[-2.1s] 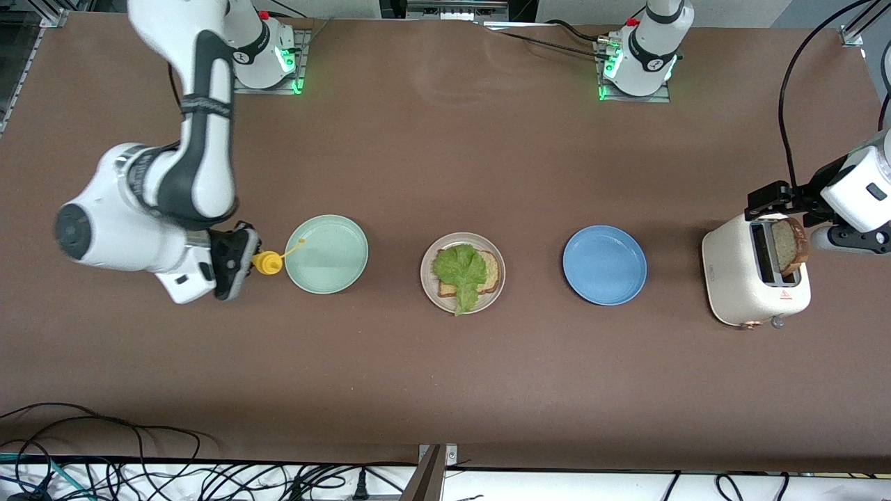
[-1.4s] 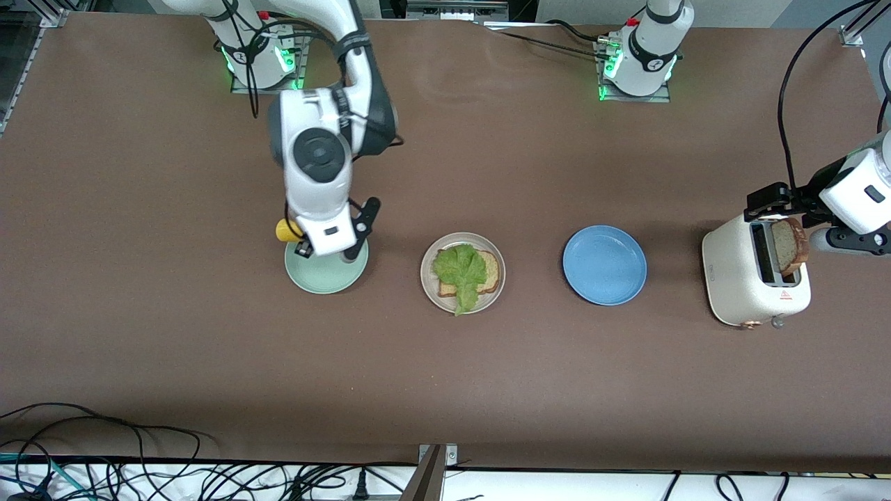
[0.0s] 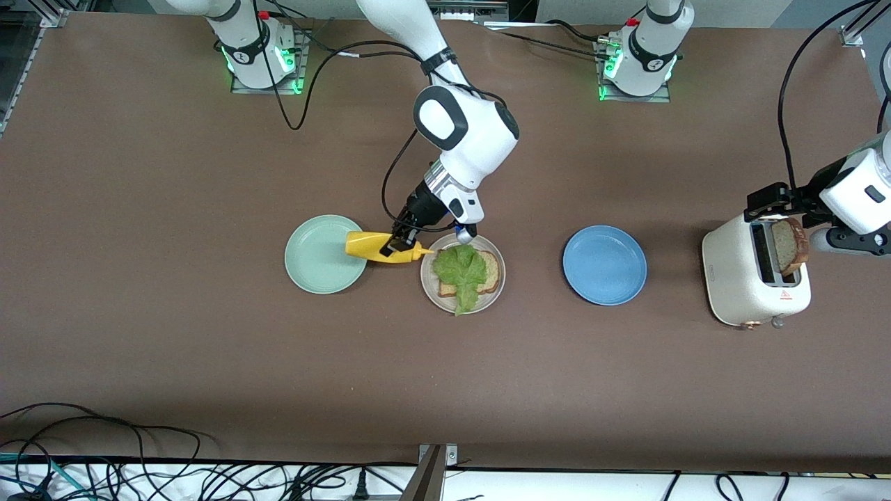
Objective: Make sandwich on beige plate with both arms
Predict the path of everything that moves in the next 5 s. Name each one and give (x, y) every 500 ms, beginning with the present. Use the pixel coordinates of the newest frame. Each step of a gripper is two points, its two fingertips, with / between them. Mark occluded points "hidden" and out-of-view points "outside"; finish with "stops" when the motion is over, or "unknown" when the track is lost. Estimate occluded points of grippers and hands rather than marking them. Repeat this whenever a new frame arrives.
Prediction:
yellow mustard bottle: (384, 248) (390, 246) (380, 250) (358, 256) (329, 272) (283, 283) (250, 273) (236, 255) (239, 249) (245, 248) (245, 245)
robot's right gripper: (383, 253)/(383, 252) (390, 251)/(390, 249) (383, 254)/(384, 253) (360, 258)/(361, 256) (321, 278)/(323, 275) (281, 283)/(283, 280) (247, 278)/(248, 275) (238, 257)/(239, 254) (246, 251)/(247, 249) (252, 249)/(253, 248) (247, 262)/(249, 237)

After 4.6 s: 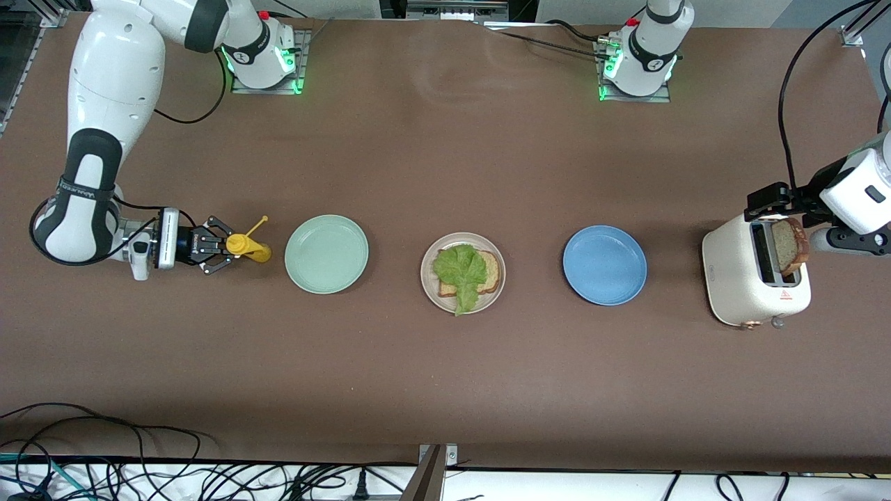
robot's right gripper: (253, 251)/(253, 245) (240, 266)/(243, 234) (190, 259)/(195, 221) (150, 259)/(155, 219) (147, 251)/(164, 217) (144, 244)/(177, 218) (117, 212)/(165, 201) (79, 178)/(132, 175) (85, 167)/(138, 169) stops

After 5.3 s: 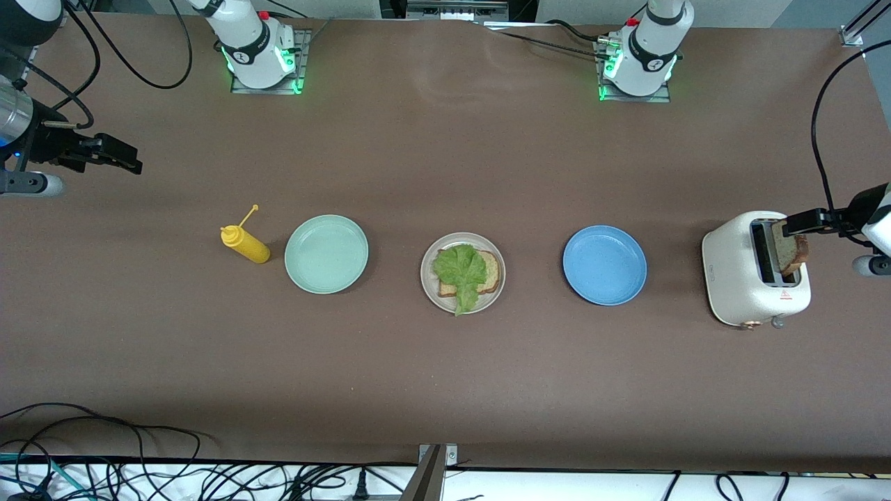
toasted bread slice: (787, 248) (787, 248) (787, 248) (787, 248) (789, 248) (803, 249) (789, 245) (676, 233) (579, 237) (524, 249) (485, 262)
robot's left gripper: (785, 230)/(837, 231) (790, 239)/(838, 240) (775, 239)/(821, 239) (779, 237)/(819, 239) (788, 239)/(798, 240) (817, 240)/(822, 241) (804, 230)/(809, 231) (693, 223)/(696, 224) (598, 229)/(600, 231) (543, 239)/(546, 240) (495, 254)/(498, 254)
robot's right gripper: (85, 167)/(137, 169) (84, 167)/(136, 169) (65, 168)/(120, 171) stops

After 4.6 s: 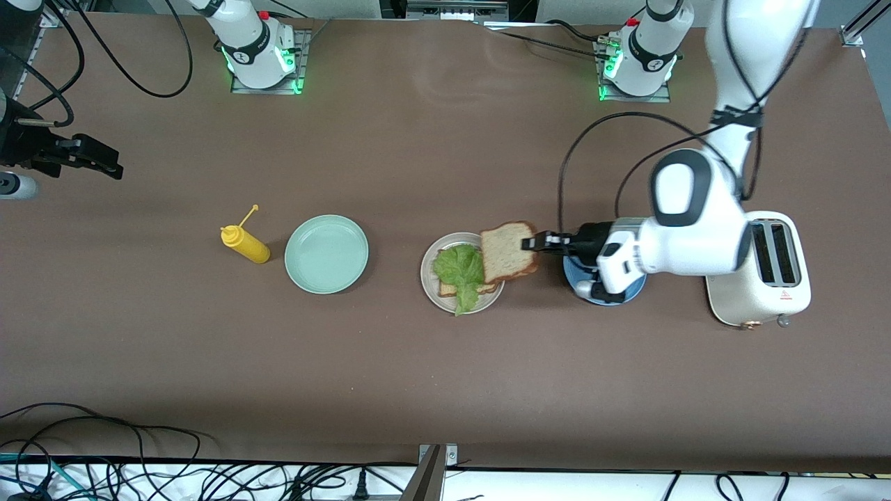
toasted bread slice: (508, 252) (476, 266) (464, 273) (460, 274) (457, 276) (459, 277) (467, 279) stops
robot's left gripper: (523, 243)/(526, 244) (488, 256)/(490, 256) (473, 262)/(476, 262) (468, 264)/(471, 264) (464, 262)/(467, 262) (464, 267)/(481, 266) (473, 269)/(503, 269) (511, 273)/(544, 276) (553, 271)/(590, 278) (606, 261)/(647, 269) (662, 256)/(705, 261)
robot's right gripper: (60, 172)/(118, 174) (61, 172)/(118, 174) (60, 172)/(118, 174) (60, 172)/(118, 174) (62, 173)/(119, 174) (63, 173)/(119, 174) (63, 173)/(119, 175) (63, 176)/(119, 177) (71, 188)/(126, 189) (71, 173)/(125, 174) (71, 168)/(125, 171)

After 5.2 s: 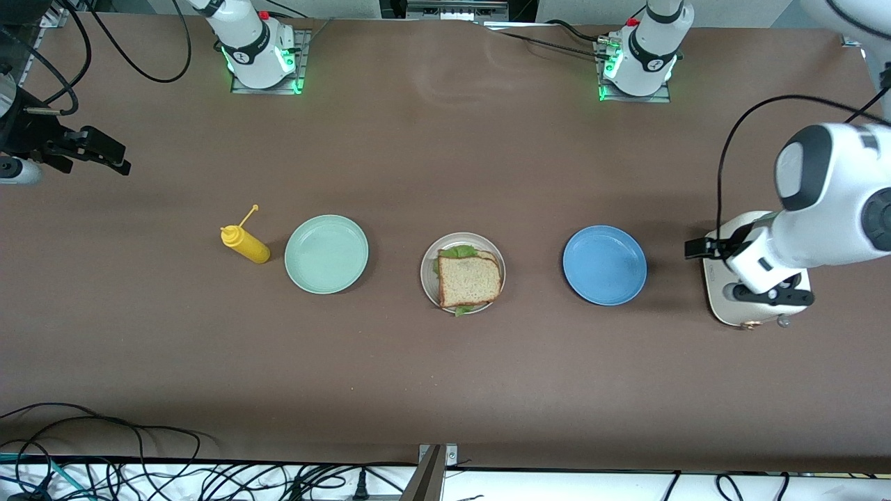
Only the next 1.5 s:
robot's left gripper: (688, 253)/(733, 257) (718, 221)/(767, 224) (731, 185)/(784, 188) (757, 180)/(816, 184)

